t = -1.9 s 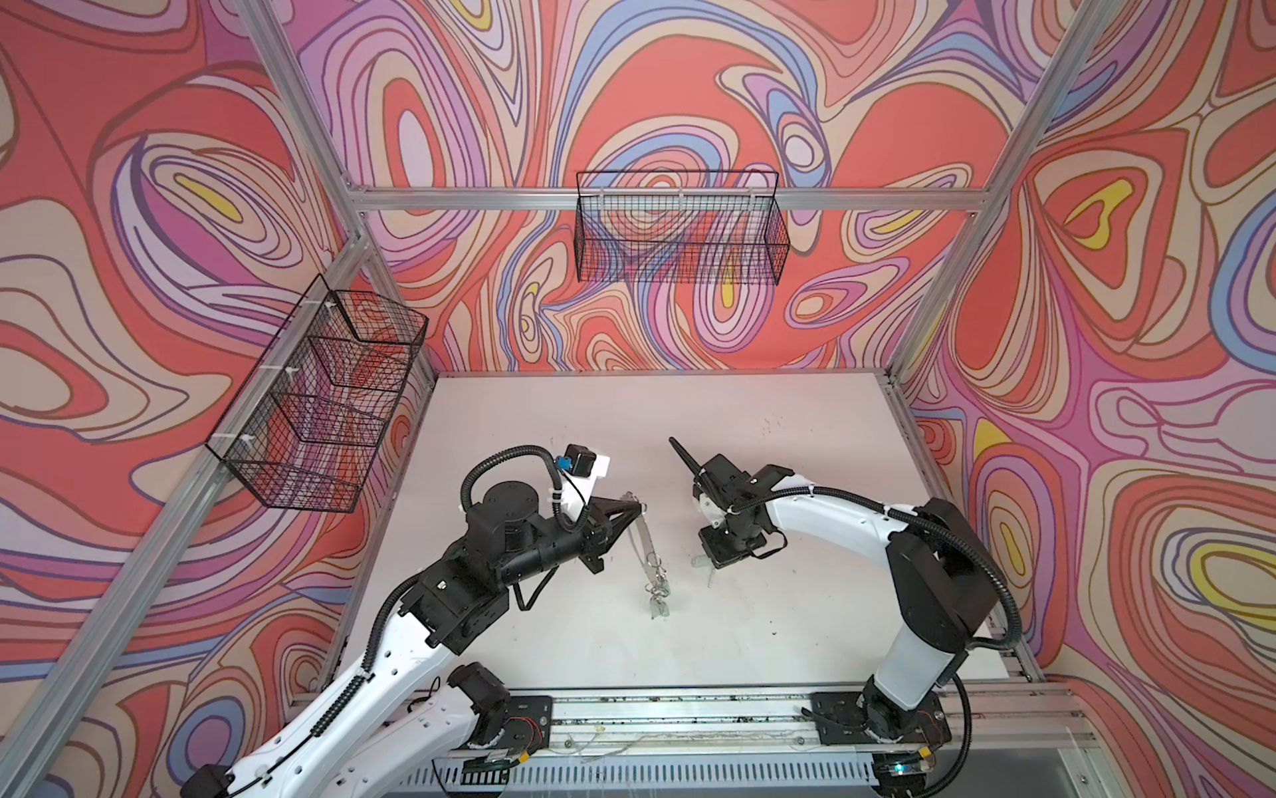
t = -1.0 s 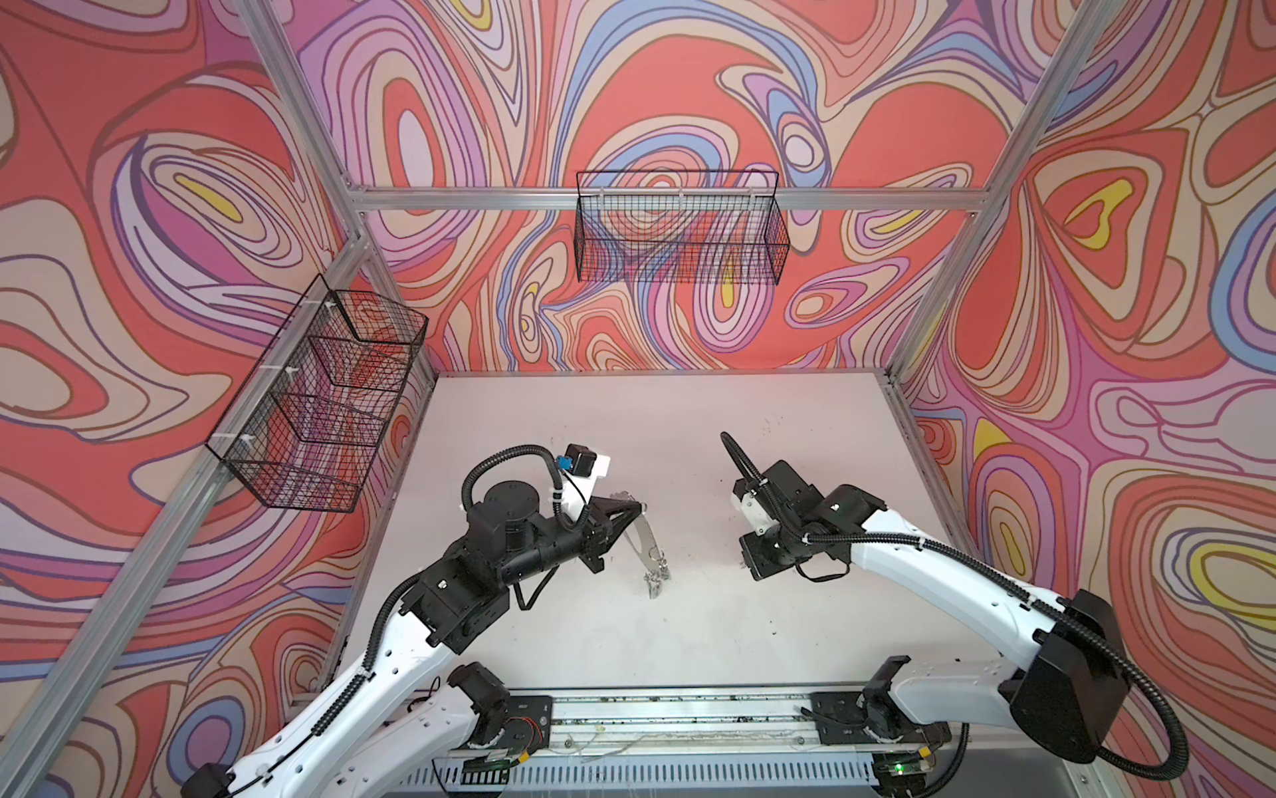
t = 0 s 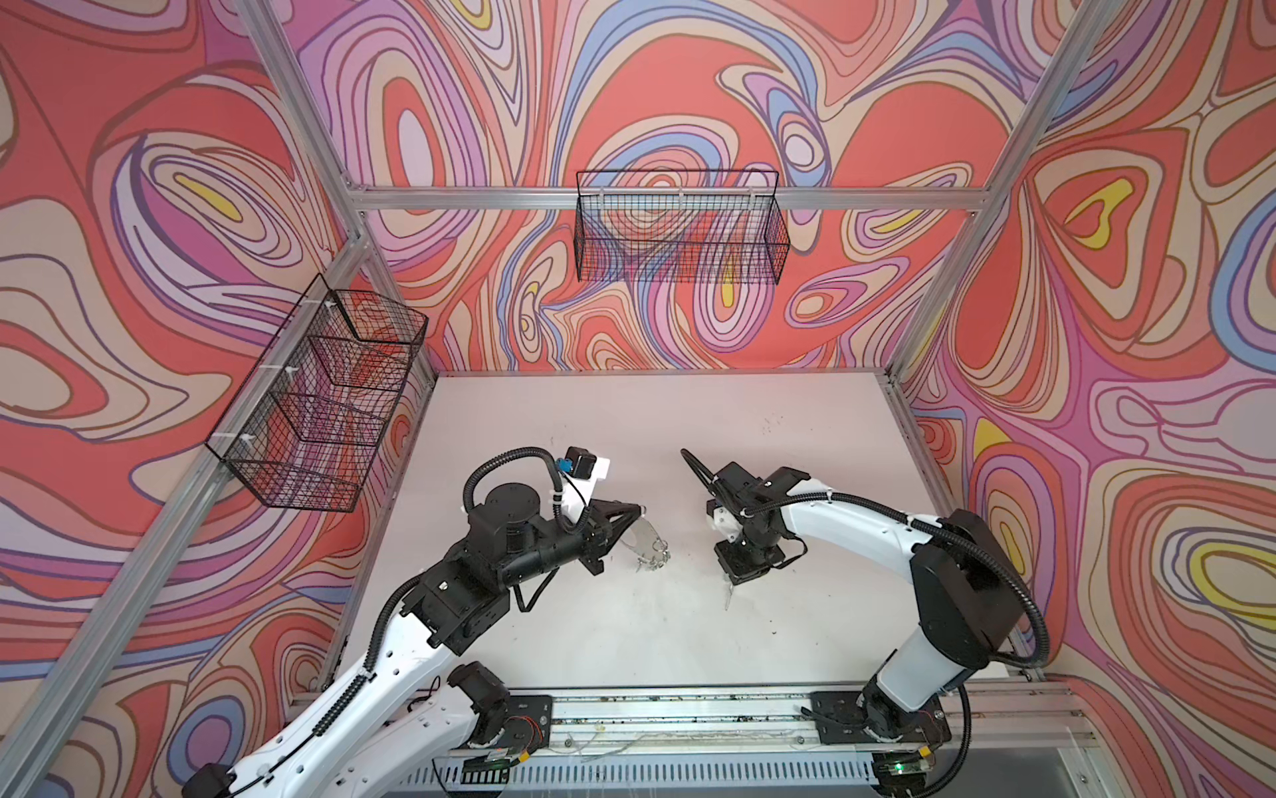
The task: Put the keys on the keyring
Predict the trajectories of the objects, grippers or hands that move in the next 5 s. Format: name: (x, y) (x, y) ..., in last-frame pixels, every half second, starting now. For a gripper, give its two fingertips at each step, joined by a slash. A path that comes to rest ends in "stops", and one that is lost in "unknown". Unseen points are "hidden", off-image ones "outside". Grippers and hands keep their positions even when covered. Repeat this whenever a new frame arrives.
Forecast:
key with pale green tag: (728, 587) (718, 577) (720, 567) (718, 563) (711, 556) (707, 555) (708, 549) (711, 522) (707, 492) (698, 503) (680, 522)
robot's right gripper: (735, 581)/(735, 581) (726, 569)/(726, 569) (729, 563)/(729, 563) (729, 555)/(729, 555) (718, 547)/(718, 547) (711, 543)/(711, 543) (709, 542)/(709, 542) (712, 508)/(712, 508) (713, 474)/(713, 474) (705, 492)/(705, 492) (683, 507)/(683, 507)

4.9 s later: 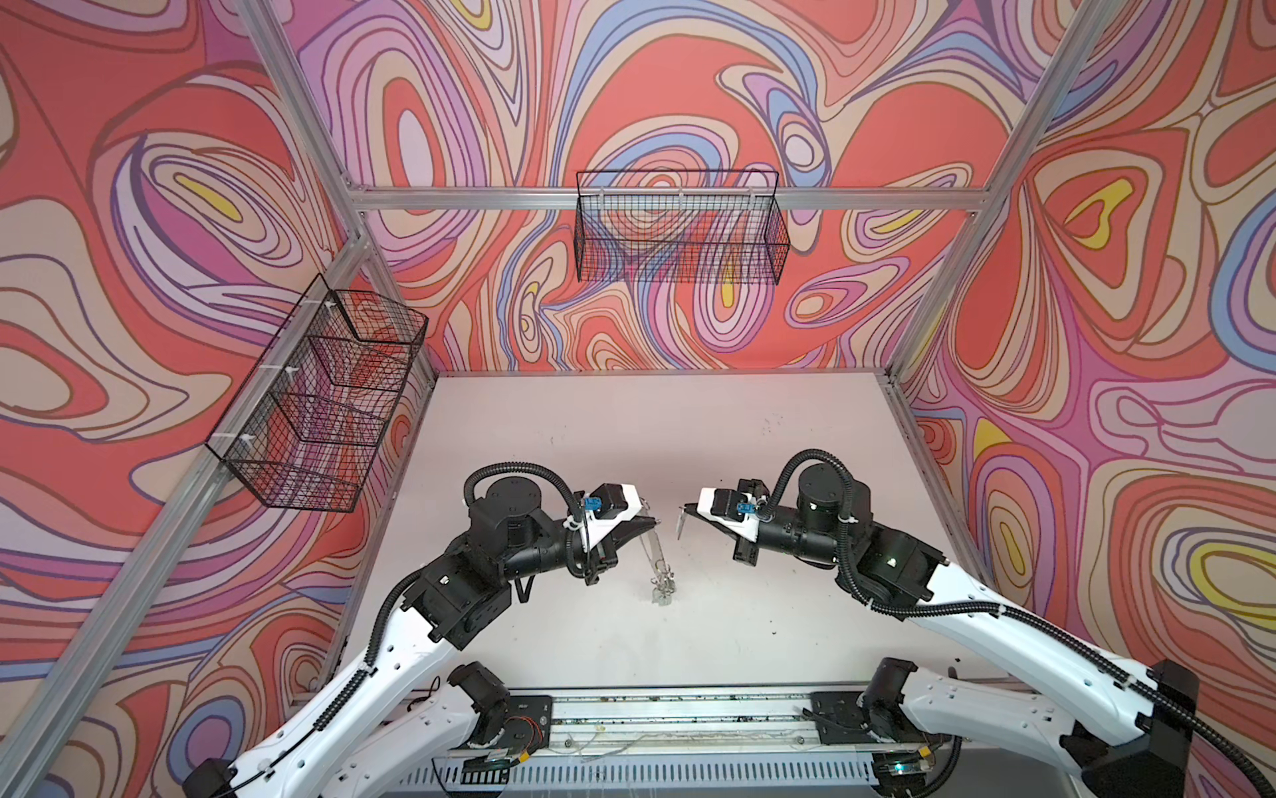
large metal keyring with small rings: (656, 555) (653, 555) (649, 555) (652, 557) (650, 557) (650, 558) (650, 559) (648, 555) (636, 551) stops
key with pale green tag: (682, 521) (672, 526) (662, 531) (658, 533) (656, 535) (654, 538) (657, 539) (690, 539) (700, 527) (698, 521) (709, 546)
robot's left gripper: (653, 522)/(653, 523) (652, 524)/(653, 525) (650, 525)/(651, 525) (651, 525)/(651, 526) (651, 526)/(651, 526) (651, 526)/(651, 526) (652, 527)/(652, 527) (647, 525)/(647, 525) (635, 516)/(635, 517) stops
robot's right gripper: (686, 509)/(686, 509) (668, 512)/(668, 512) (673, 523)/(673, 523) (668, 523)/(668, 523) (667, 524)/(667, 524) (666, 527)/(666, 527) (665, 526)/(665, 526) (692, 523)/(692, 523) (707, 515)/(707, 515) (703, 509)/(703, 509) (721, 543)/(721, 543)

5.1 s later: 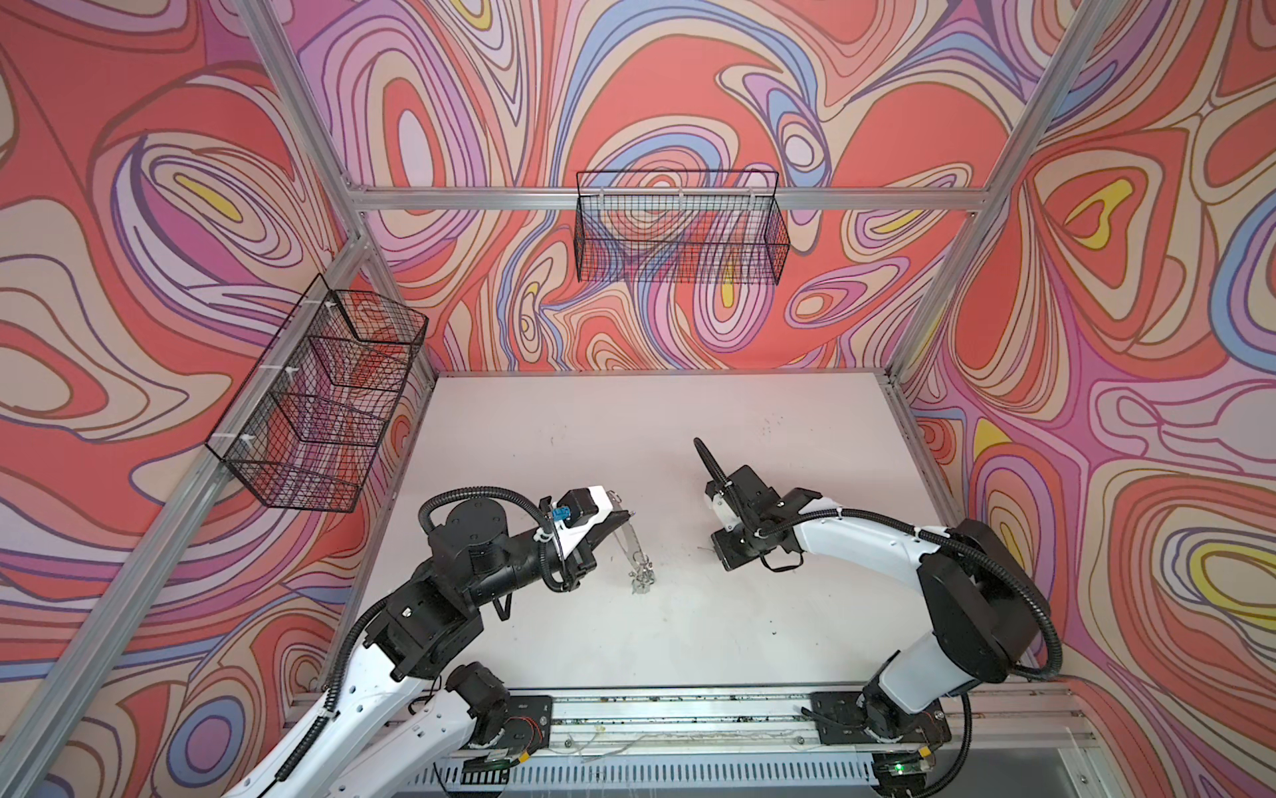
robot's right gripper: (722, 553)/(722, 553) (721, 580)/(721, 580) (723, 588)/(723, 588) (714, 573)/(730, 565) (711, 569)/(728, 563) (717, 594)/(731, 588) (720, 593)/(730, 590) (721, 592)/(727, 590) (718, 588)/(722, 587) (718, 586)/(718, 586) (711, 575)/(711, 575)

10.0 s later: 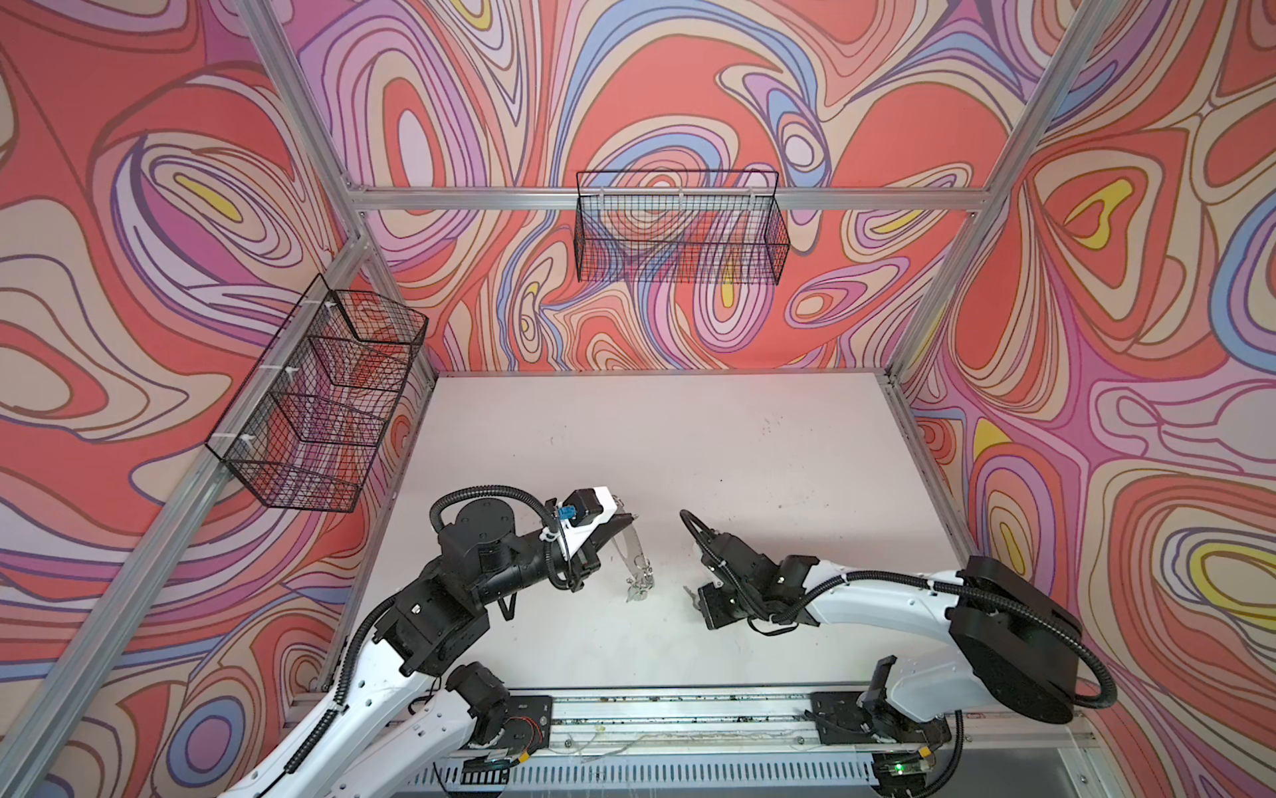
key with pale green tag: (696, 595) (694, 593) (699, 593) (702, 593) (702, 593) (702, 593) (702, 593) (702, 593) (710, 579) (711, 540) (704, 522)
robot's right gripper: (702, 606)/(702, 606) (704, 607)/(704, 607) (704, 601)/(718, 595) (709, 604)/(723, 602) (704, 600)/(716, 599) (700, 602)/(710, 600) (704, 602)/(707, 602) (709, 602)/(709, 602) (709, 565)/(709, 565) (715, 514)/(715, 514) (707, 498)/(707, 498)

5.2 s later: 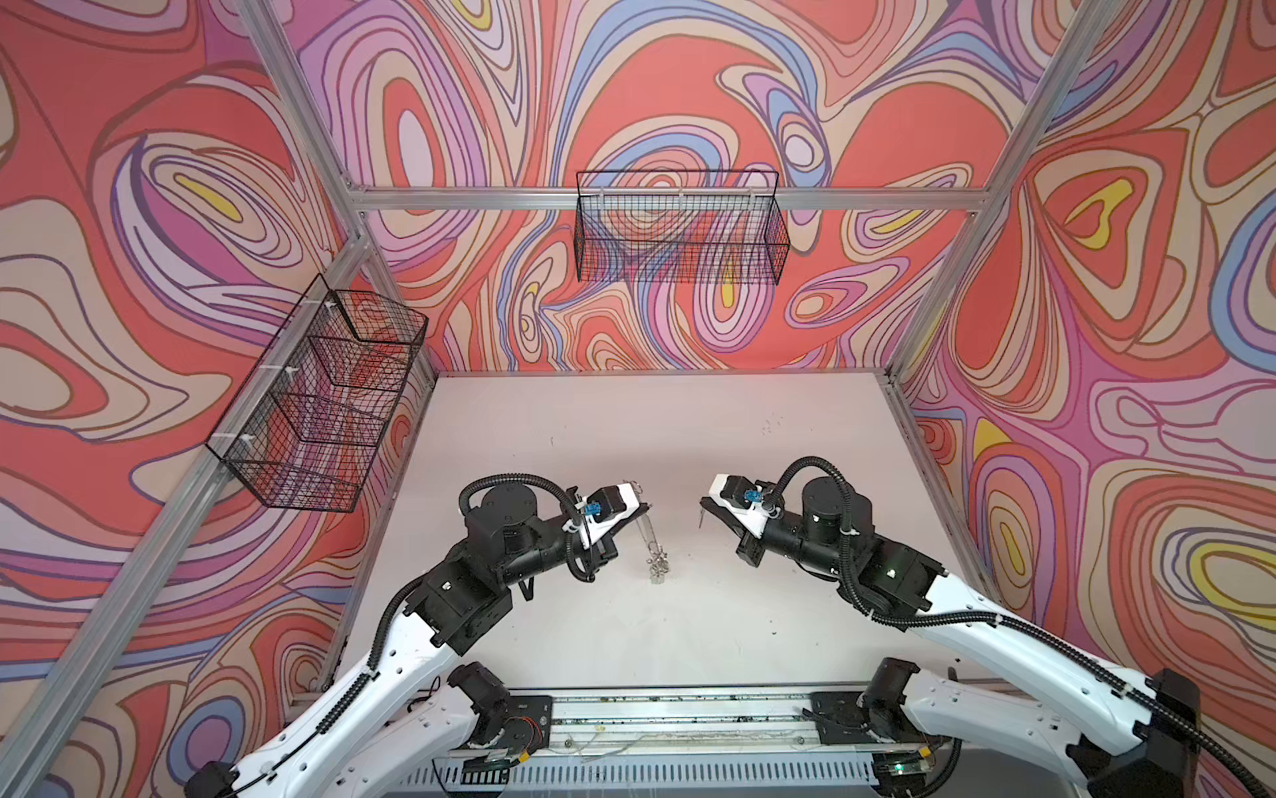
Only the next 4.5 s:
key with pale green tag: (702, 515) (684, 518) (659, 525) stops
robot's right gripper: (702, 502)/(702, 502) (681, 507)/(681, 507) (658, 512)/(658, 512) stops

